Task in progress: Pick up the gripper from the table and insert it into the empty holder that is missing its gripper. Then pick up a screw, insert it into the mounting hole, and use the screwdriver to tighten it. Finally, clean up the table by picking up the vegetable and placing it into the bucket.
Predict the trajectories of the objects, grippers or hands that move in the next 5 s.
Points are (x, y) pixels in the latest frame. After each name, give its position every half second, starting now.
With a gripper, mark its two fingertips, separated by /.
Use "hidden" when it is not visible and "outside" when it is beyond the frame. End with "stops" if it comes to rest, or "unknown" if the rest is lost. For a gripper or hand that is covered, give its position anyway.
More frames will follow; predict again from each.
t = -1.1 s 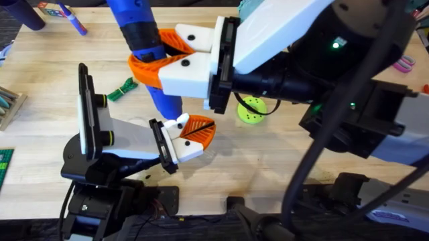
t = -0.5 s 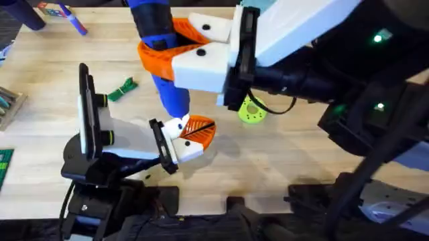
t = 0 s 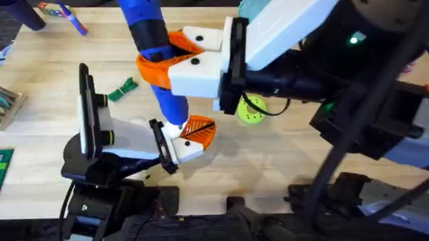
blue electric screwdriver: (157, 55) (153, 54) (154, 55) (154, 56) (154, 59) (153, 63) (152, 66) (156, 58) (151, 44) hidden (156, 10)
robot's right gripper: (148, 50)/(148, 49) (145, 48)/(145, 47) (145, 49)/(146, 49) (145, 49)/(146, 48) (147, 54)/(147, 53) (146, 57)/(146, 56) (144, 58)/(145, 57) (146, 48)/(146, 47) (138, 29)/(139, 28) outside outside

